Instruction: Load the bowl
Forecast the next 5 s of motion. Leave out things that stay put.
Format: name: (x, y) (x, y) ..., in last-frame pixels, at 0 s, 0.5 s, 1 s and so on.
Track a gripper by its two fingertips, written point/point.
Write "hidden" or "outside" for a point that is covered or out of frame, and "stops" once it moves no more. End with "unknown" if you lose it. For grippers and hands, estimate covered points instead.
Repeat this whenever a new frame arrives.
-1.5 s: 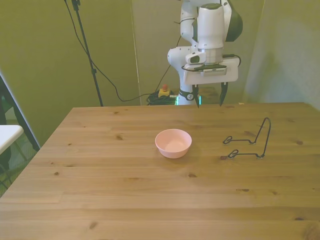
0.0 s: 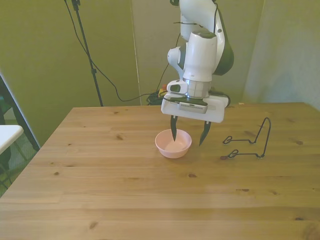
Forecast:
pink bowl: (174, 143) (174, 143) (174, 143) (192, 136) (215, 128) (234, 122) (251, 121) (249, 122) (251, 129) (251, 133) (250, 134)
gripper: (176, 137)/(199, 142) (177, 146)/(199, 150) (182, 146)/(199, 149) (190, 148)/(197, 148) (213, 140)/(213, 140) (250, 115)/(250, 115) (265, 109)/(265, 109) (260, 110)/(260, 110) (261, 116)/(261, 116) (260, 119)/(260, 119) (257, 121)/(257, 121)

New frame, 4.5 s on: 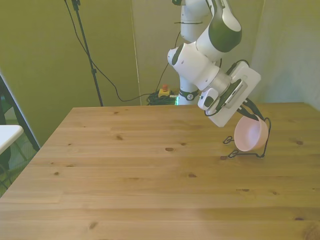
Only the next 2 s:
gripper: (260, 119)/(260, 119) (257, 121)/(257, 121) (254, 123)/(257, 120) (249, 121)/(258, 109) (226, 106)/(247, 91)

